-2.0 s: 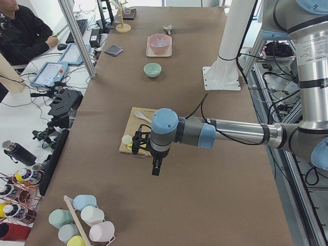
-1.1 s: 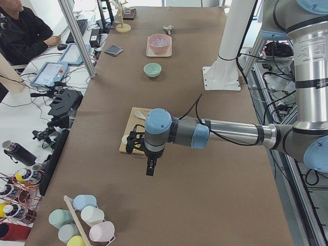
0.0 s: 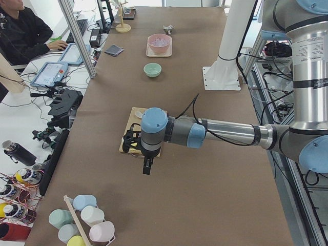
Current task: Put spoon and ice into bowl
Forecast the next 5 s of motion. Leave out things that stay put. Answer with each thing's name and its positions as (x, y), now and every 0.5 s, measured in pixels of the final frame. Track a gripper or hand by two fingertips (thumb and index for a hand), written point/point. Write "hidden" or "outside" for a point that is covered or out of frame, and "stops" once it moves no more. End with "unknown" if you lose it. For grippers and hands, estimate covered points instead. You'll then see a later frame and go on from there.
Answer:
white spoon: (144, 118) (144, 118) (144, 118) (144, 118) (144, 118) (144, 118) (144, 118) (143, 115) (142, 111) (142, 106) (141, 99)
robot's left gripper: (147, 171)/(150, 152) (143, 166)/(148, 148) (122, 137)/(131, 121) (119, 113)/(129, 101) (130, 112)/(138, 102) (138, 117)/(145, 108) (141, 120)/(148, 112) (144, 121)/(149, 114) (146, 120)/(147, 118) (145, 113)/(147, 112) (141, 97)/(142, 95)
robot's right gripper: outside outside outside (159, 2)/outside (156, 7)/(153, 4) (156, 13)/(153, 10) (157, 17)/(154, 13) (158, 18)/(154, 15) (158, 19)/(154, 15) (157, 19)/(154, 15) (158, 22)/(154, 18)

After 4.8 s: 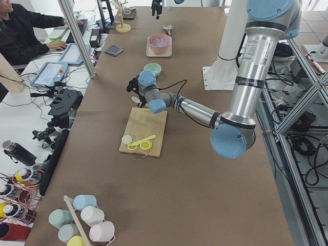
white spoon: (141, 103) (140, 95) (139, 87) (139, 83) (140, 83) (140, 83) (140, 83) (140, 83) stops
hand on the right: (78, 25)/(83, 24) (60, 32)/(62, 33) (42, 40)/(41, 42) (32, 44)/(30, 47) outside outside outside outside outside outside outside
robot's left gripper: (143, 105)/(145, 104) (140, 87)/(141, 85) (140, 84)/(141, 82) stops
robot's right gripper: (157, 20)/(153, 16) (161, 29)/(156, 25) (165, 37)/(159, 32) (164, 40)/(159, 35) (164, 42)/(160, 38) (164, 43)/(160, 39) stops

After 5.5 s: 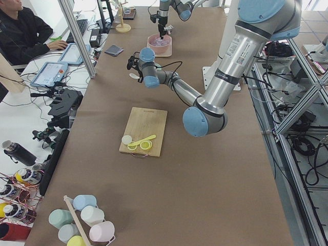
white spoon: (140, 78) (150, 68) (154, 67) hidden hidden (156, 70) stops
clear ice cube: (162, 39) (156, 36) (153, 39) hidden hidden (150, 62) (151, 66) (151, 71) stops
hand on the left: (61, 42)/(68, 44) (56, 36)/(62, 38) (56, 36)/(61, 38) (56, 36)/(62, 39) (56, 36)/(62, 39) (56, 37)/(62, 39) (57, 38)/(62, 40) (57, 38)/(62, 41) (55, 37)/(60, 40) (53, 36)/(57, 38) (51, 34)/(56, 37)
robot's left gripper: (144, 76)/(144, 74) (153, 68)/(154, 66) (155, 68)/(155, 66) (154, 69)/(155, 61) (138, 82)/(142, 71) (132, 95)/(137, 83) (130, 99)/(135, 87) (126, 107)/(130, 95) (122, 124)/(127, 112) (114, 142)/(121, 127) (120, 162)/(125, 144)
robot's right gripper: (160, 36)/(159, 35) (155, 37)/(154, 36) (152, 41)/(151, 40) (150, 44)/(149, 43) (145, 51)/(145, 50) (149, 63)/(148, 62) (151, 65)/(150, 61) (142, 36)/(142, 30) (148, 15)/(148, 9) (155, 10)/(154, 5) (157, 10)/(158, 5)

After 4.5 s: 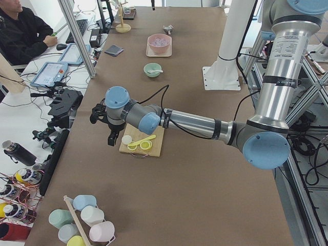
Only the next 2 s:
hand on the left: (53, 36)/(57, 38) (51, 34)/(56, 37) (49, 33)/(55, 35) (47, 32)/(54, 34) (45, 31)/(52, 32)
robot's left gripper: (114, 142)/(121, 127) (120, 162)/(125, 144) (129, 171)/(133, 153) (134, 174)/(137, 156) (133, 173)/(136, 154)
robot's right gripper: (155, 10)/(154, 5) (157, 10)/(158, 5) (163, 4)/outside (166, 3)/outside (167, 2)/outside

